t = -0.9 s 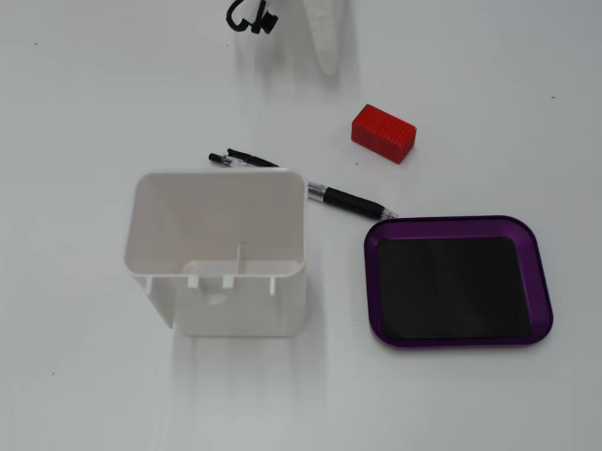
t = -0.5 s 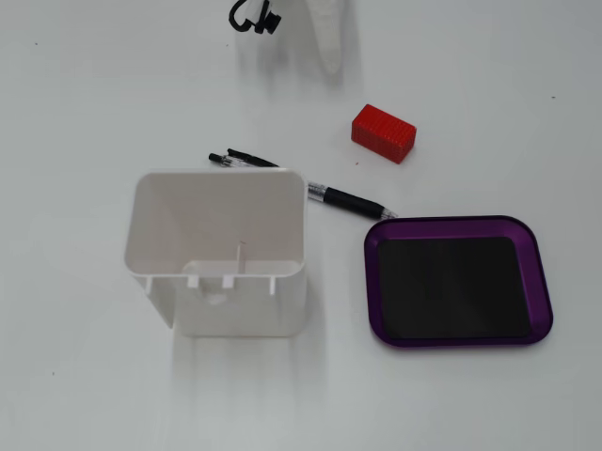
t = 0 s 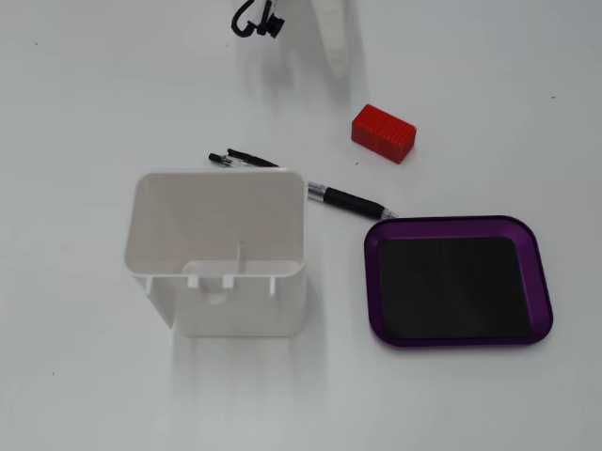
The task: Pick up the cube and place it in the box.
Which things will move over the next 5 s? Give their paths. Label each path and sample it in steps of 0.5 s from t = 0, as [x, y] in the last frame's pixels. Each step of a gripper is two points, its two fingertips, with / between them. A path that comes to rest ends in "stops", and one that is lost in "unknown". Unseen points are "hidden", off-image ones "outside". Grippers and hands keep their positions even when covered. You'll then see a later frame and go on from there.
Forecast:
red block: [384, 133] [384, 133] [384, 133] [384, 133] [384, 133] [384, 133] [385, 133] [406, 114] [471, 100] [505, 179] [491, 243]
white robot gripper: [340, 77]/[338, 69] [357, 98]/[372, 66] [363, 127]/[391, 80] [359, 151]/[392, 104] [369, 150]/[399, 103] [379, 149]/[407, 101] [373, 156]/[392, 119] [402, 140]/[409, 111] [475, 126]/[469, 106] [516, 203]/[502, 182] [504, 266]/[482, 237]

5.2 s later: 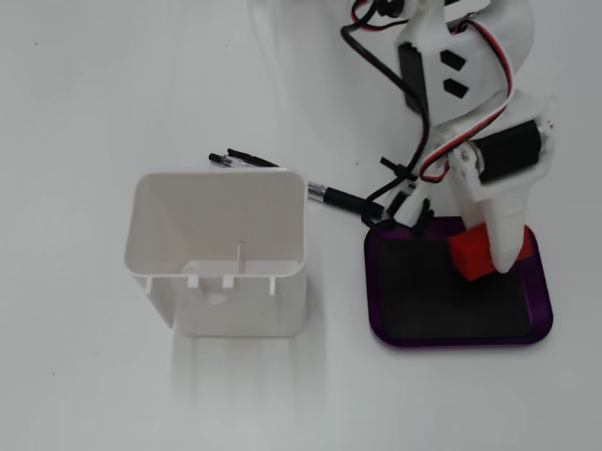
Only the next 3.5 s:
red block: [489, 249] [484, 304] stops
white robot gripper: [503, 272]/[477, 240] [479, 290]/[450, 250] [419, 223]/[399, 193] [358, 155]/[348, 135] [298, 87]/[297, 78] [300, 80]/[299, 71] stops

